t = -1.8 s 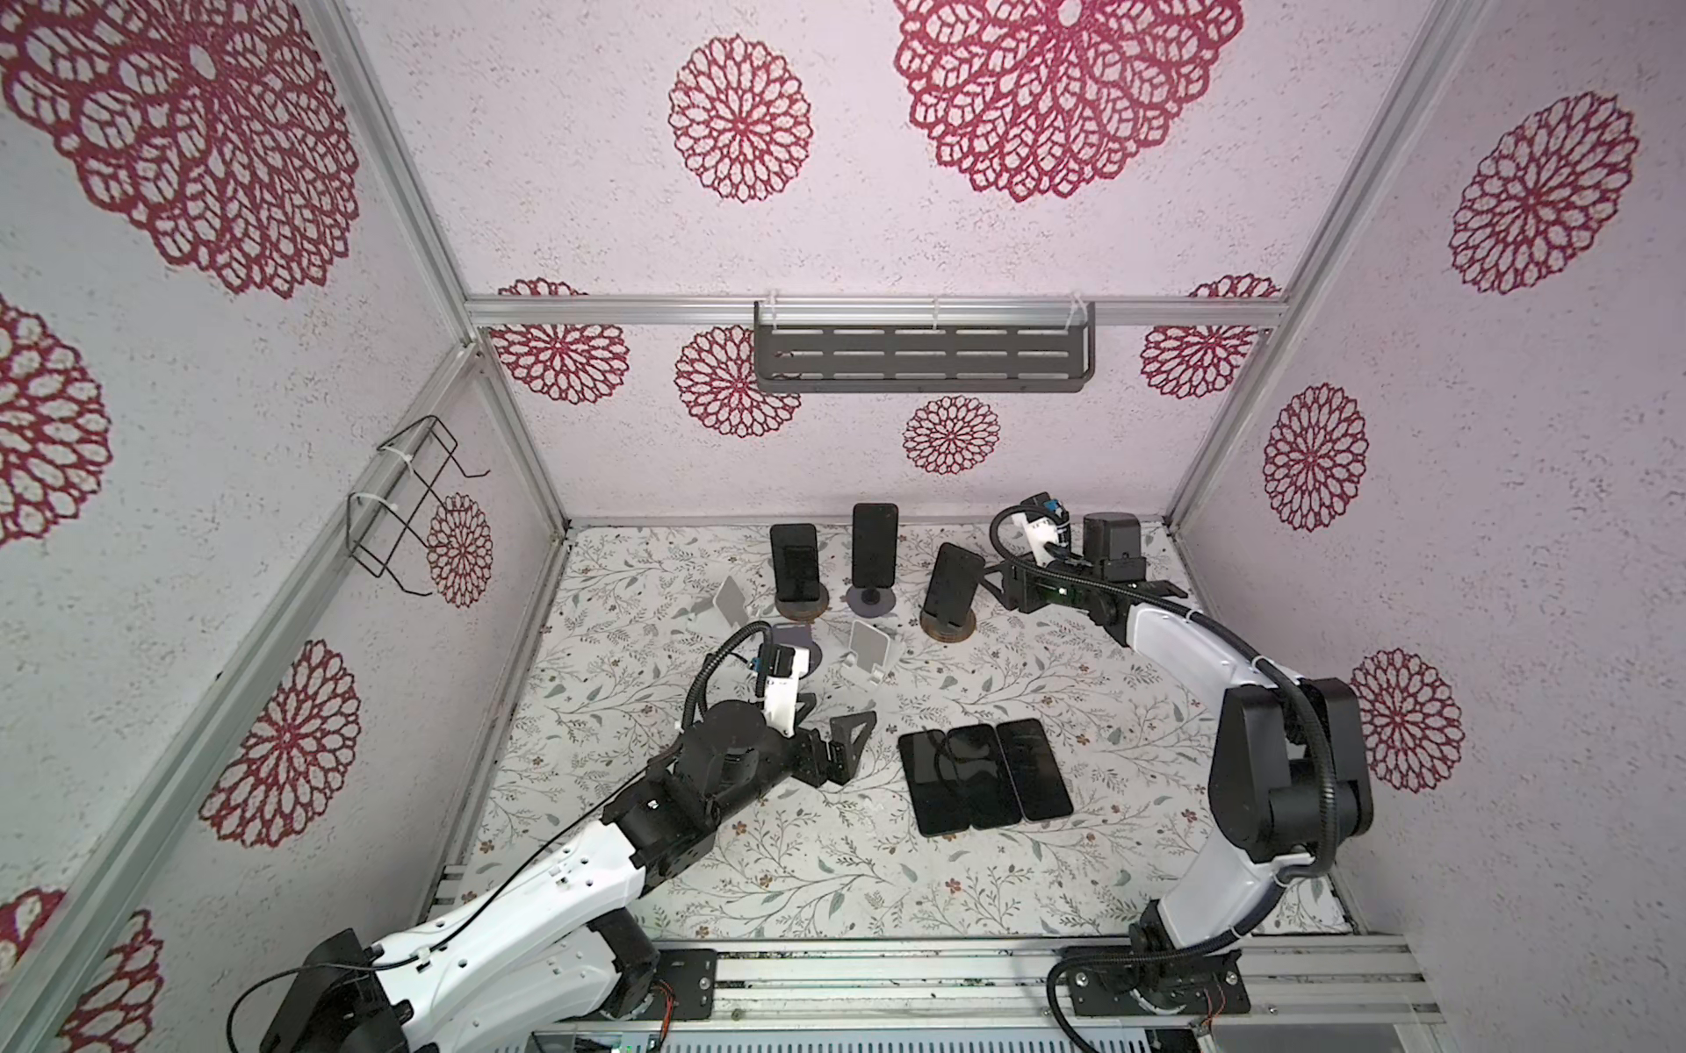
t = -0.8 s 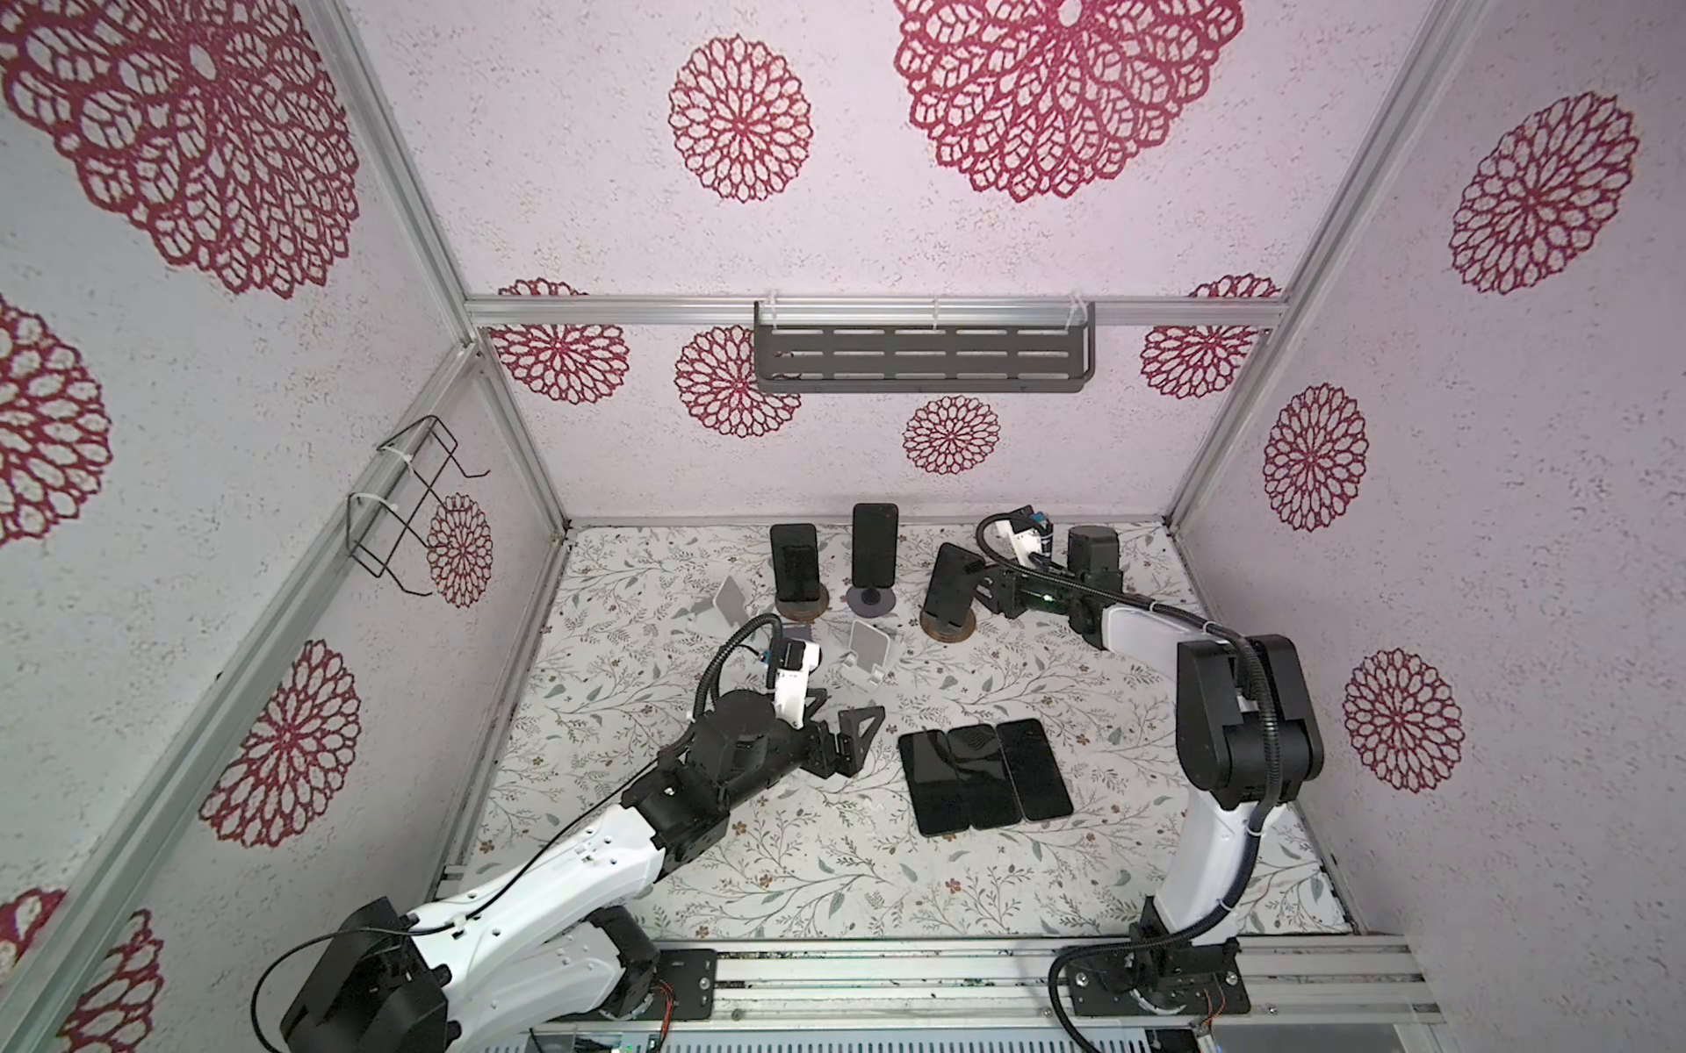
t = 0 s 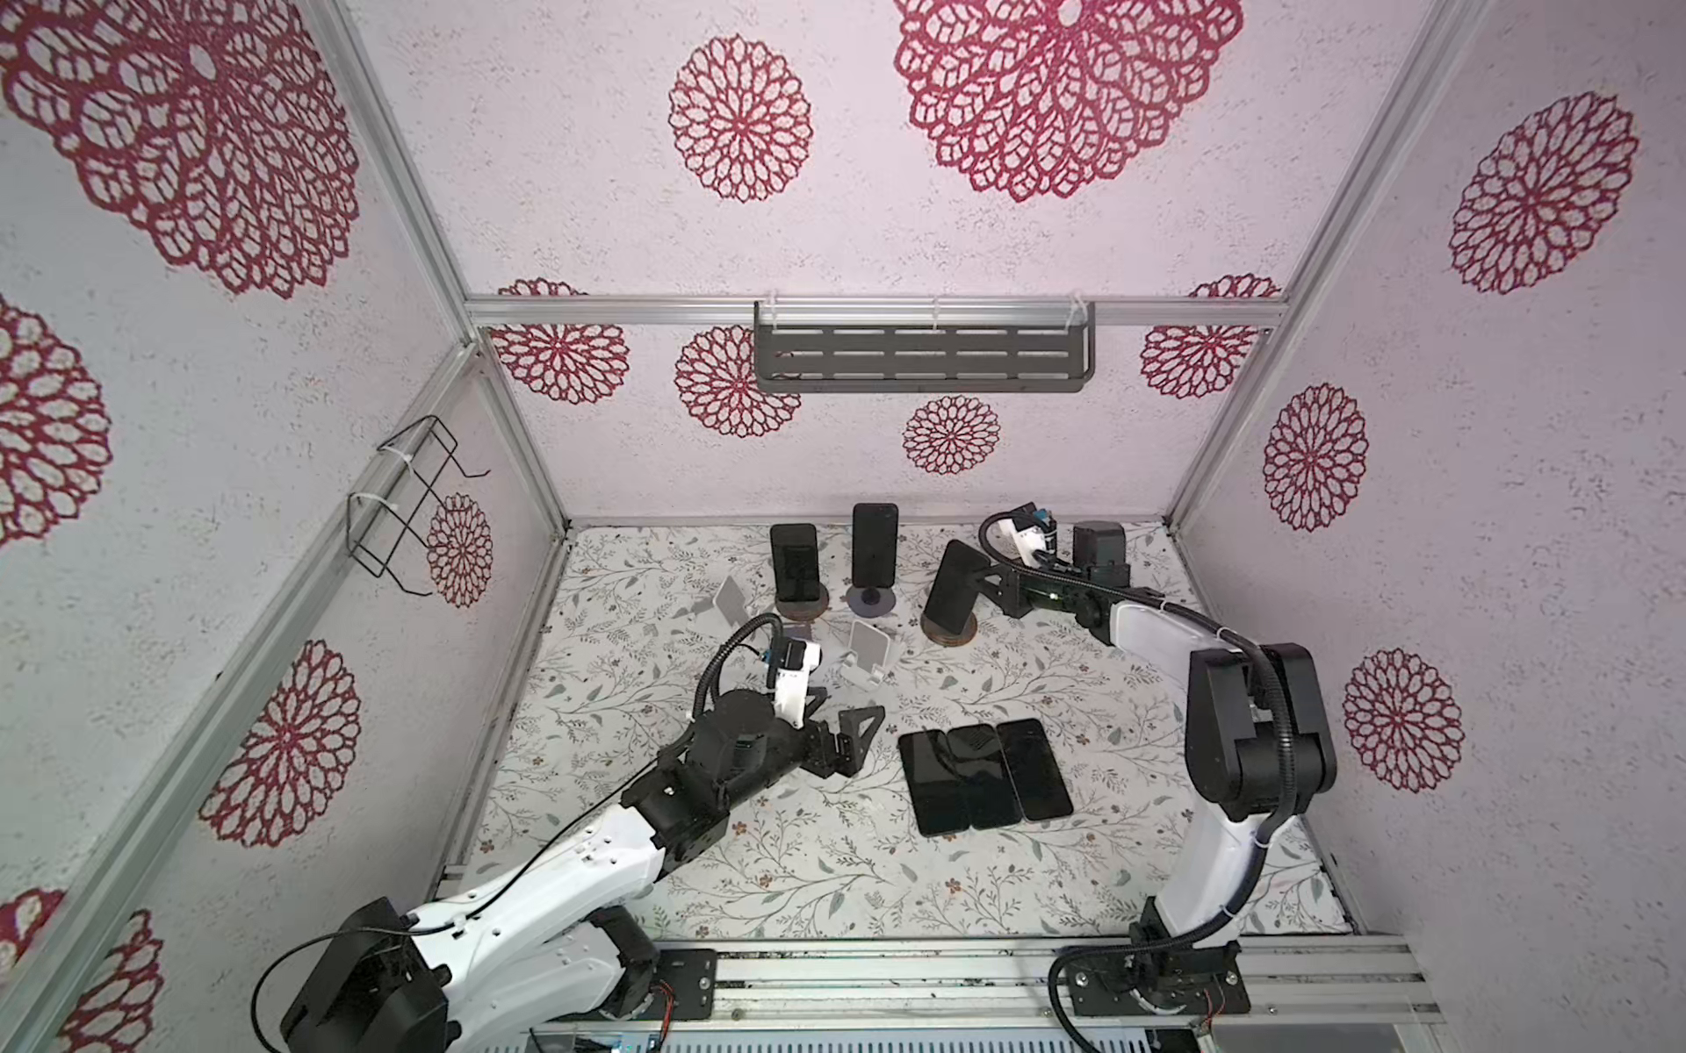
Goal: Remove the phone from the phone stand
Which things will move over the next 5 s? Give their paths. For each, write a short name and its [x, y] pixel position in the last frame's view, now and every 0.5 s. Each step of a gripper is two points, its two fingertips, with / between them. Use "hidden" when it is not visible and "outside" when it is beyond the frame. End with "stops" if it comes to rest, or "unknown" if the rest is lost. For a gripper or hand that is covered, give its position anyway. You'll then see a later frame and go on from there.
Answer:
black phone: [954, 584] [962, 595] [956, 649] [943, 678] [936, 678] [928, 674] [915, 667] [888, 727] [878, 772] [877, 785] [887, 787]
robot's left gripper: [826, 692]/[881, 711] [837, 643]/[876, 663] [888, 645]/[903, 667] [913, 676]/[921, 696] [923, 689]/[924, 692] [921, 685]/[922, 689] [905, 676]/[908, 679] [881, 739]/[886, 739] [865, 782]/[870, 781] [872, 796]/[876, 794] [883, 794]/[888, 792]
robot's right gripper: [969, 577]/[973, 575] [980, 579]/[984, 576] [973, 650]/[974, 644] [960, 664]/[959, 658] [951, 665]/[950, 659] [950, 667]/[951, 637] [995, 636]/[1030, 627] [1065, 734]/[1082, 736] [1070, 754]/[1072, 754] stops

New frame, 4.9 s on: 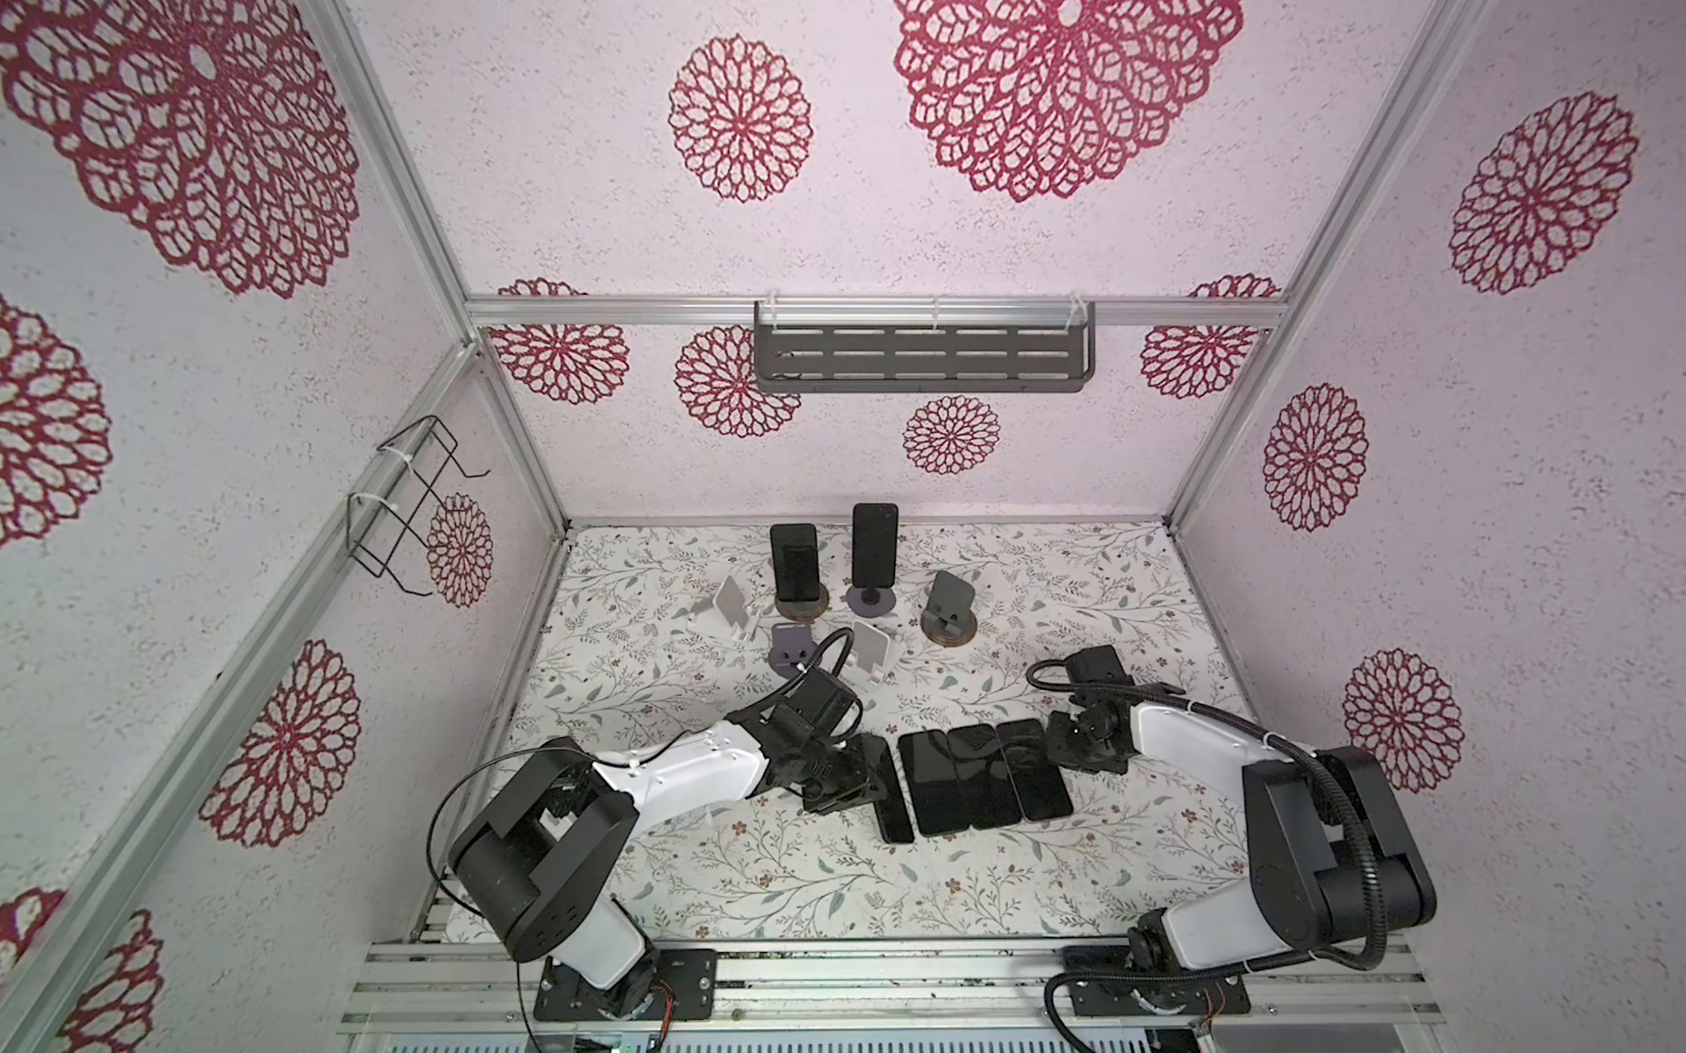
robot's left gripper: [880, 797]/[884, 795] [887, 793]/[891, 791] [888, 788]/[892, 786] [879, 790]/[893, 783] [867, 785]/[898, 772] [855, 781]/[895, 766] [837, 729]/[885, 726] [768, 713]/[828, 708] stops
robot's right gripper: [1065, 757]/[1067, 757] [1065, 756]/[1066, 757] [1066, 757]/[1067, 757] [1069, 758]/[1073, 759] [1066, 749]/[1080, 752] [1065, 722]/[1084, 725] [1020, 652]/[1048, 652] [895, 590]/[953, 584] [851, 550]/[909, 547] stops

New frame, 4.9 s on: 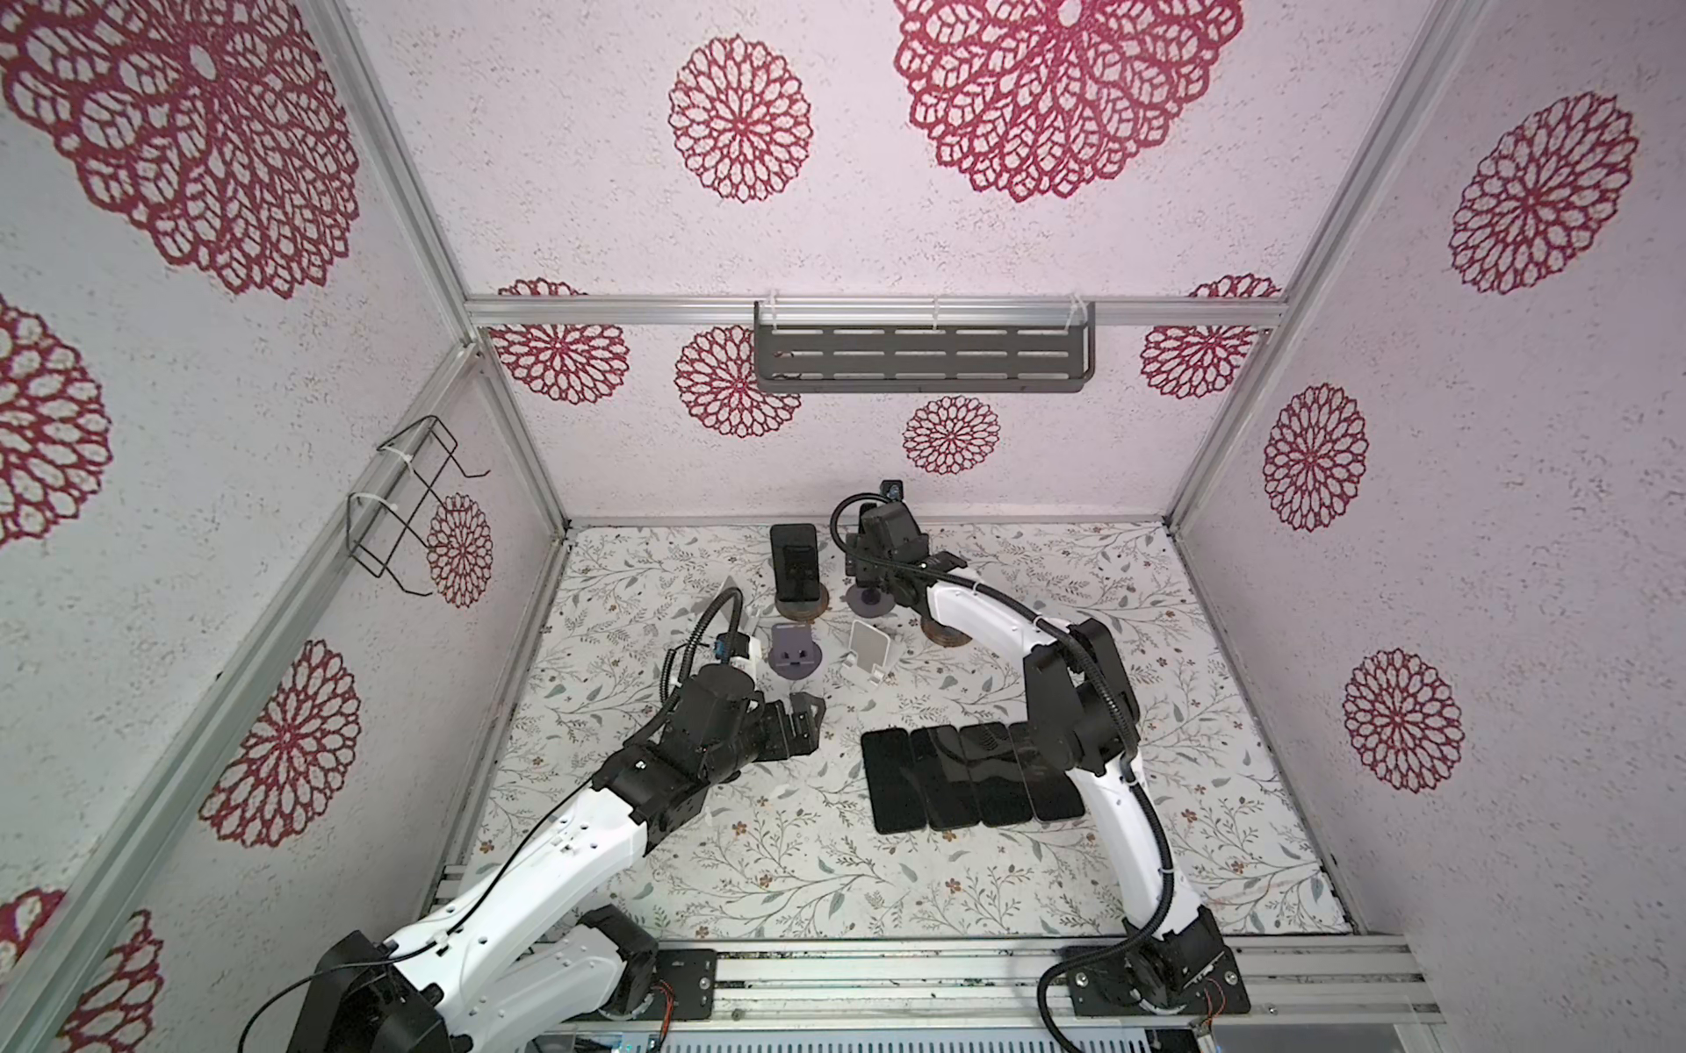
black phone: [877, 545] [877, 545] [886, 547] [907, 565] [917, 607] [917, 631] [914, 634] [909, 634] [906, 637] [893, 631] [859, 661]
robot's left gripper: [761, 712]/[822, 704] [762, 711]/[822, 703] [765, 701]/[826, 697] [806, 669]/[858, 679] [861, 657]/[892, 669] [879, 660]/[901, 667] [894, 651]/[904, 654] [898, 653]/[902, 655] [895, 655]/[899, 656] [879, 660]/[884, 661] [847, 683]/[851, 684]
robot's right gripper: [857, 541]/[905, 541] [859, 540]/[901, 540] [861, 519]/[905, 517] [877, 532]/[923, 529] [894, 608]/[936, 606] [886, 620]/[925, 620] [886, 627]/[924, 627] [882, 626]/[919, 626] [889, 618]/[942, 612] [995, 629]/[1058, 630] [1079, 700]/[1115, 707]

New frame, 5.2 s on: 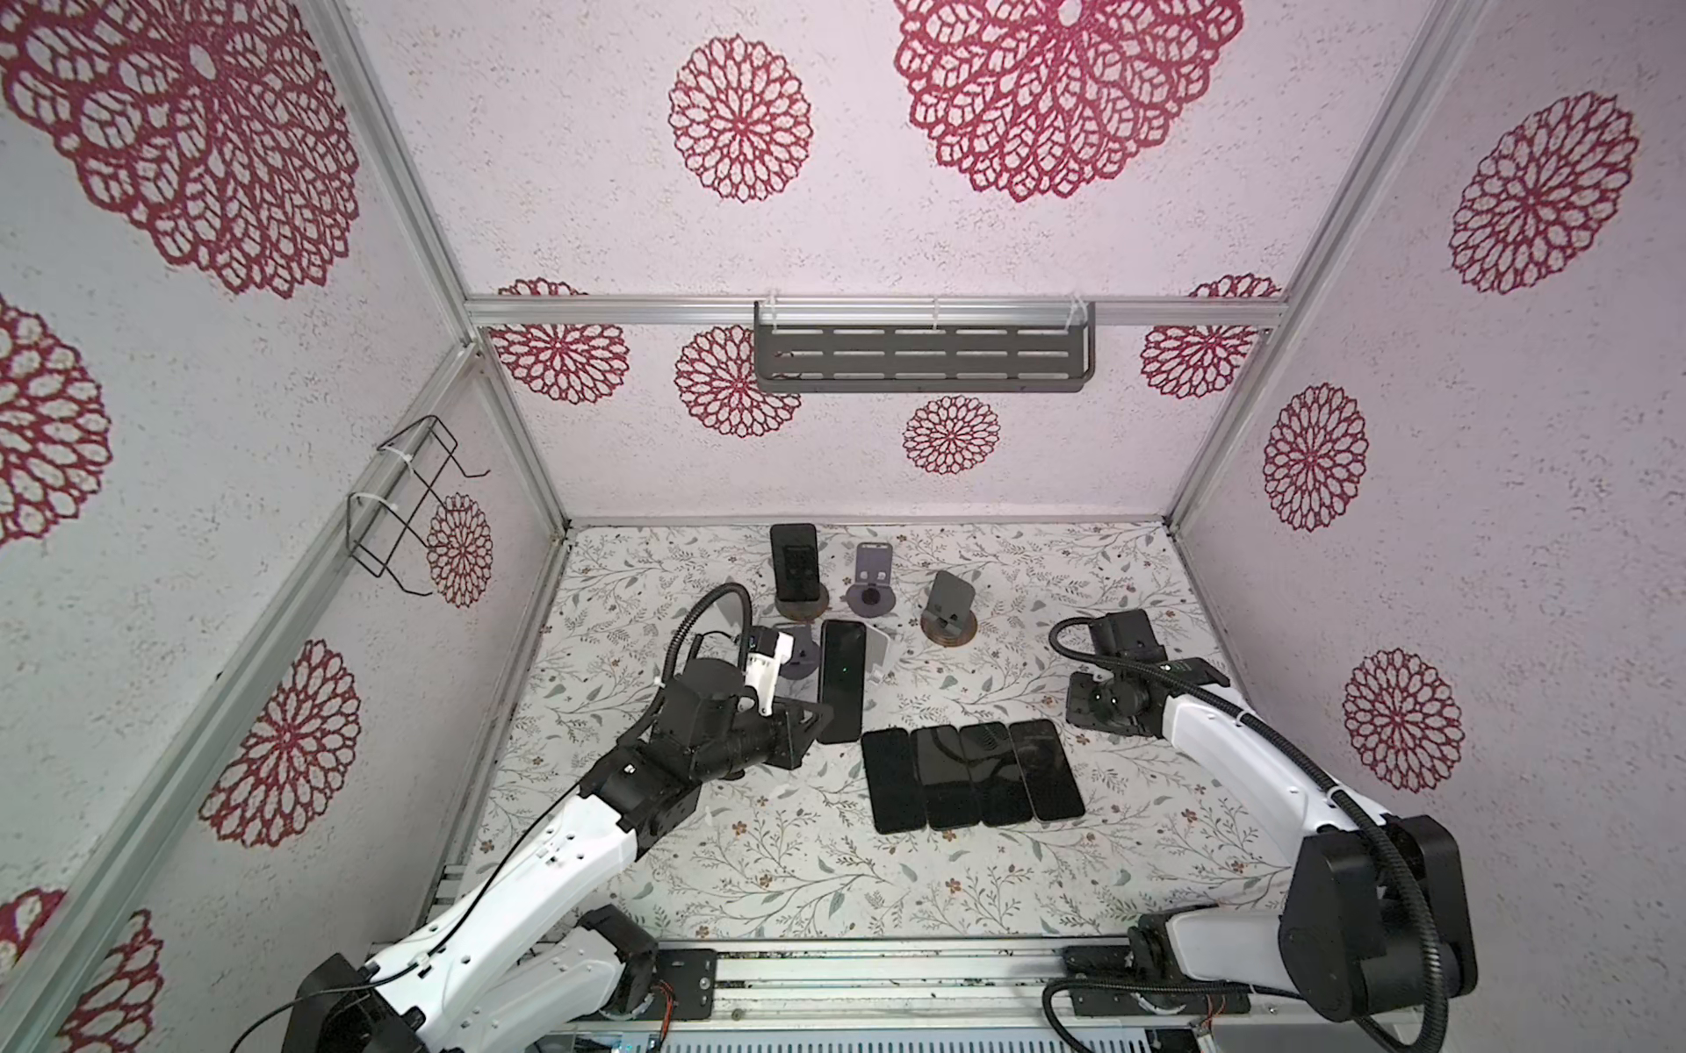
black phone: [840, 682] [821, 741] [826, 765] [840, 774] [851, 775] [860, 771] stops
robot's left gripper: [827, 713]/[832, 714] [810, 774]/[815, 772] [820, 795]/[824, 794] [827, 805]/[832, 803] [848, 797]/[852, 795] [857, 793]/[865, 789] [847, 803]/[871, 788] [837, 795]/[880, 774] [821, 794]/[869, 779] [807, 764]/[858, 756] [734, 673]/[795, 662]
robot's right gripper: [1082, 709]/[1100, 712] [1078, 728]/[1080, 729] [1077, 749]/[1079, 750] [1077, 750]/[1079, 750] [1080, 749]/[1082, 750] [1106, 755]/[1108, 755] [1103, 739]/[1106, 740] [1103, 737]/[1107, 738] [1104, 727]/[1108, 729] [1108, 710]/[1114, 712] [1090, 692]/[1127, 704]

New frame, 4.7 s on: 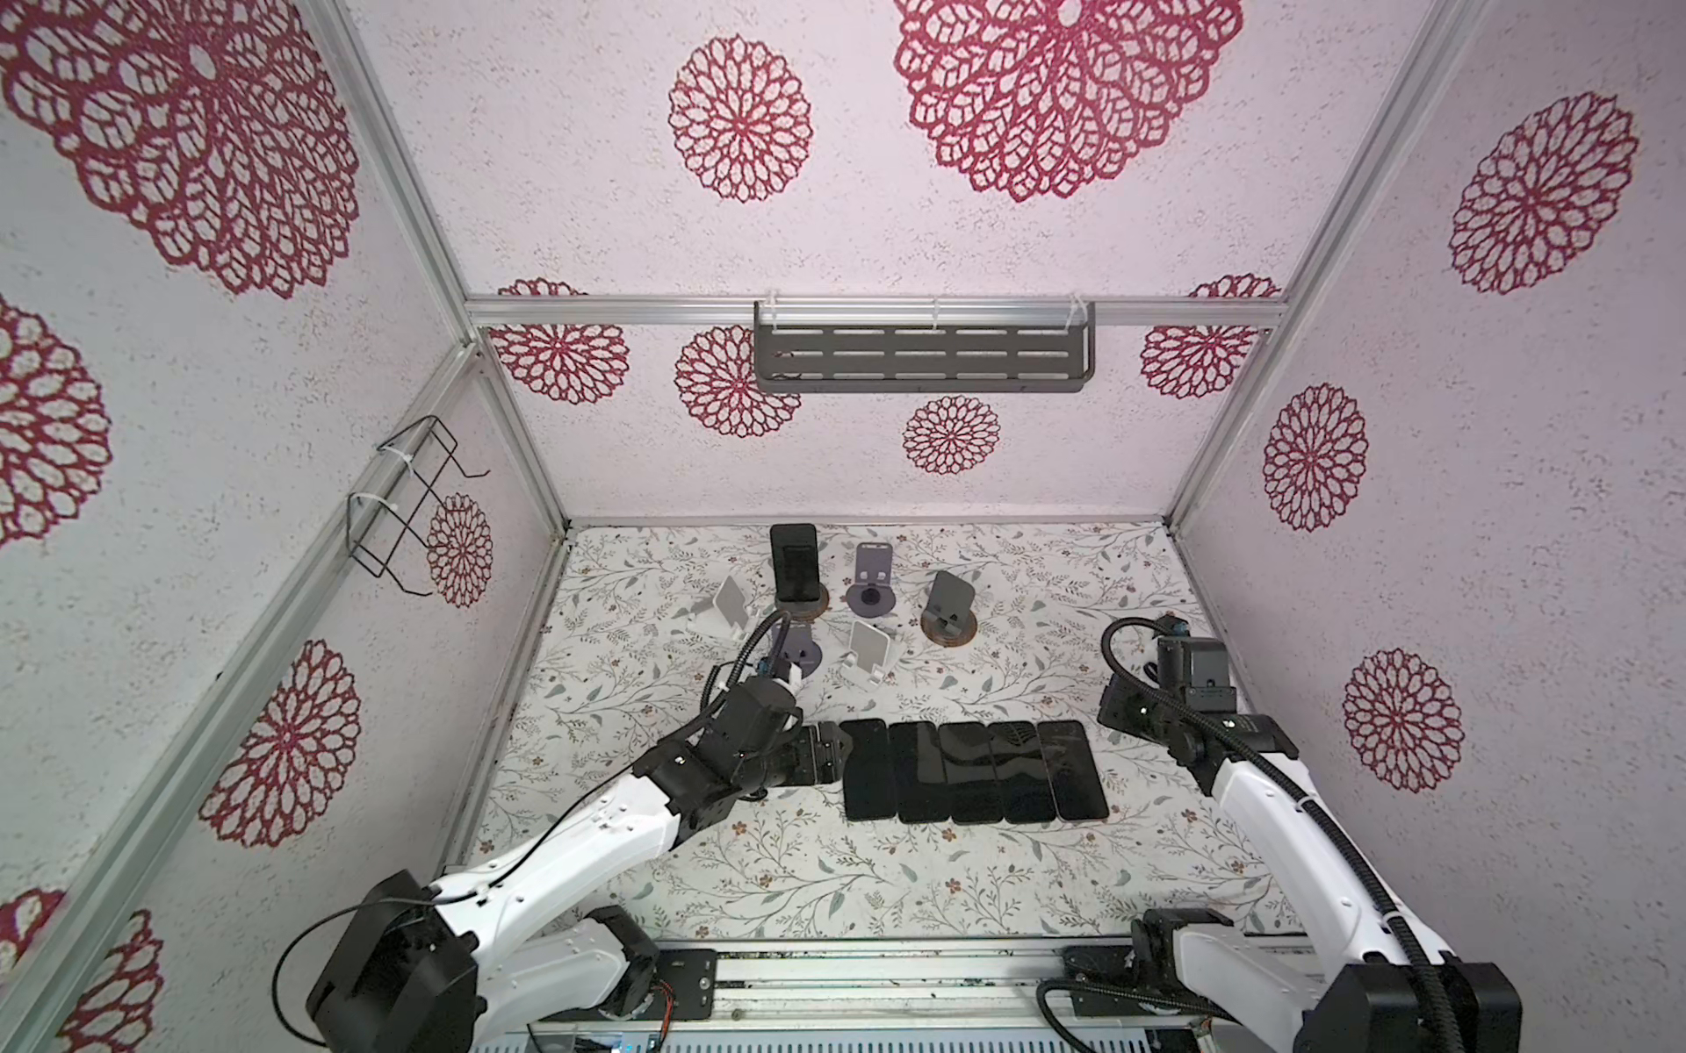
black phone: [796, 561] [796, 561] [796, 561] [796, 561] [796, 561] [796, 561] [809, 579] [831, 609] [853, 642] [863, 659] [886, 639]
robot's left gripper: [799, 748]/[850, 744] [706, 635]/[774, 621] [743, 549]/[806, 544] [757, 541]/[816, 537] [764, 542]/[820, 541] [774, 542]/[817, 542] [761, 497]/[811, 497] [814, 602]/[853, 597] [840, 627]/[871, 617] stops
robot's right gripper: [1107, 696]/[1114, 699] [1083, 683]/[1135, 701] [1077, 698]/[1133, 718] [1079, 700]/[1135, 720] [1079, 700]/[1134, 720] [1076, 696]/[1128, 714] [1070, 682]/[1118, 697] [966, 651]/[1003, 646] [877, 680]/[898, 669] [874, 670]/[878, 668] [886, 667]/[890, 666]

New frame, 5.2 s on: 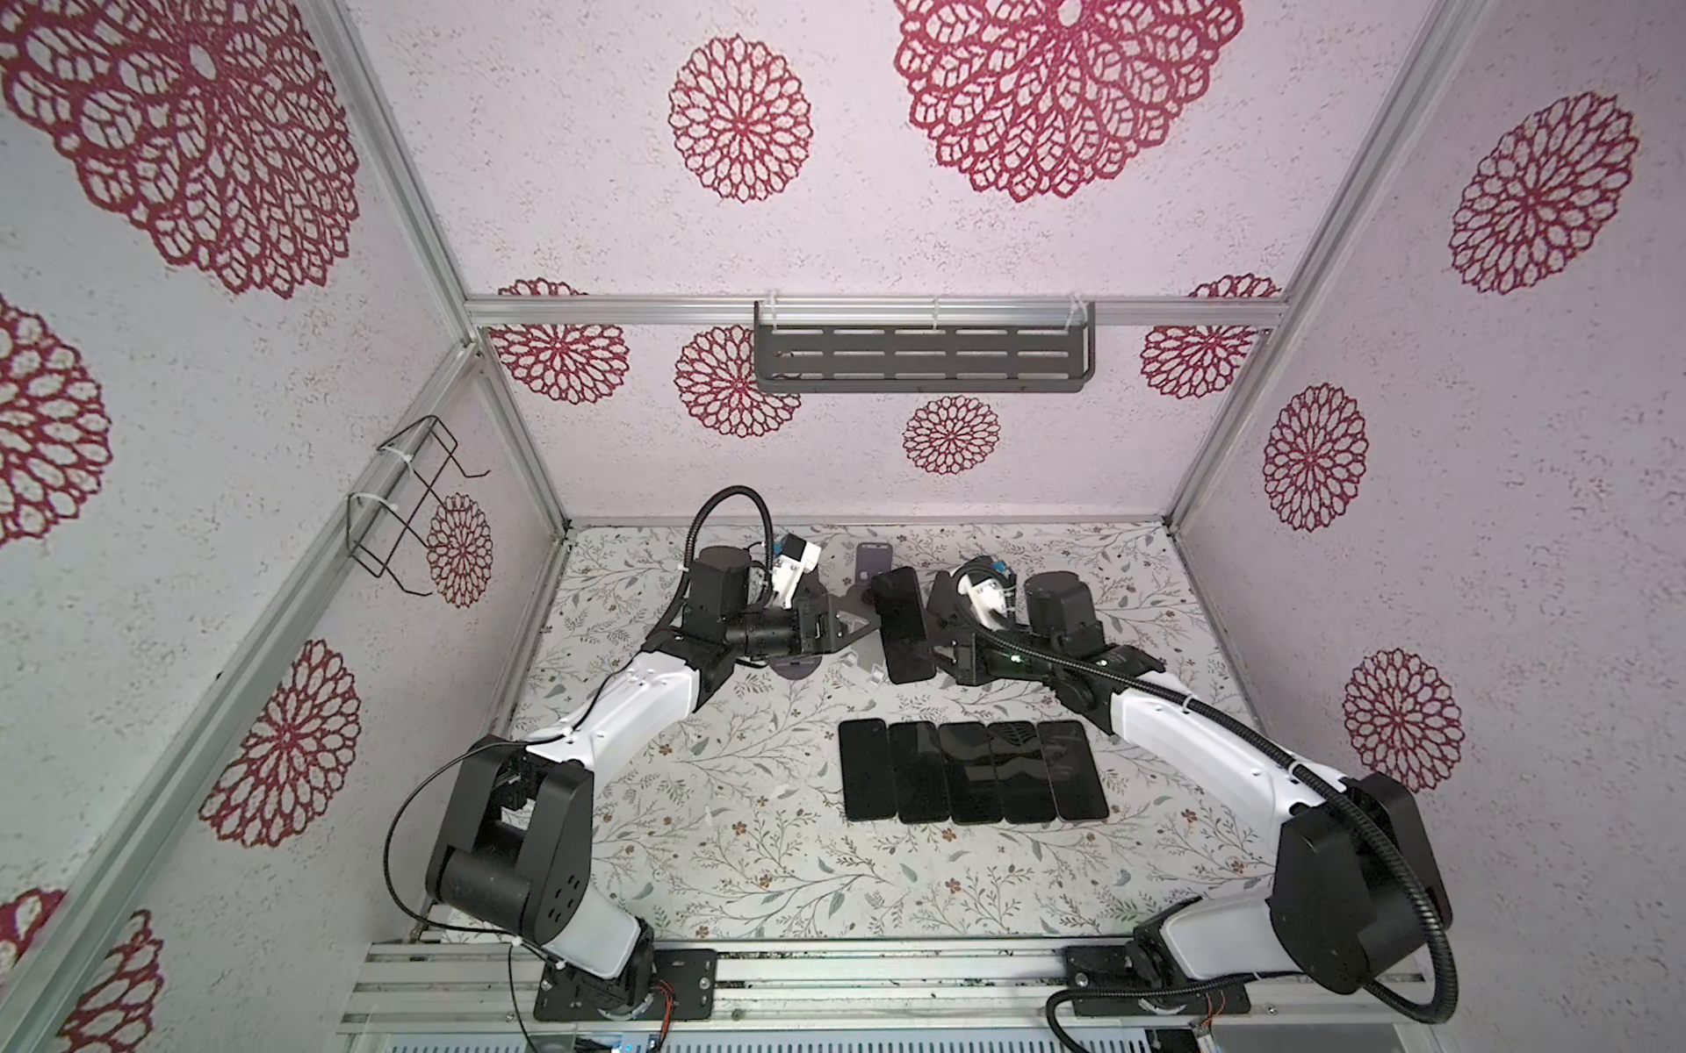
black phone: [901, 624] [912, 611] [896, 611] [898, 613] [888, 627] [844, 683] [822, 735] [817, 756] stops
robot's left gripper: [848, 630]/[878, 622] [868, 626]/[880, 623] [887, 622]/[891, 621] [891, 622]/[893, 622] [881, 637]/[885, 636] [843, 682]/[848, 681] [814, 752]/[820, 751] [811, 766]/[816, 765] stops
robot's right gripper: [919, 649]/[922, 648] [930, 636]/[931, 637] [914, 636]/[914, 635] [911, 632]/[913, 631] [938, 629]/[958, 626] [1063, 684]/[1085, 687] [1108, 747]/[1110, 748] [1101, 755]/[1103, 756] [1099, 754]/[1101, 755] [1093, 744]/[1095, 744] [1088, 737]/[1090, 738]

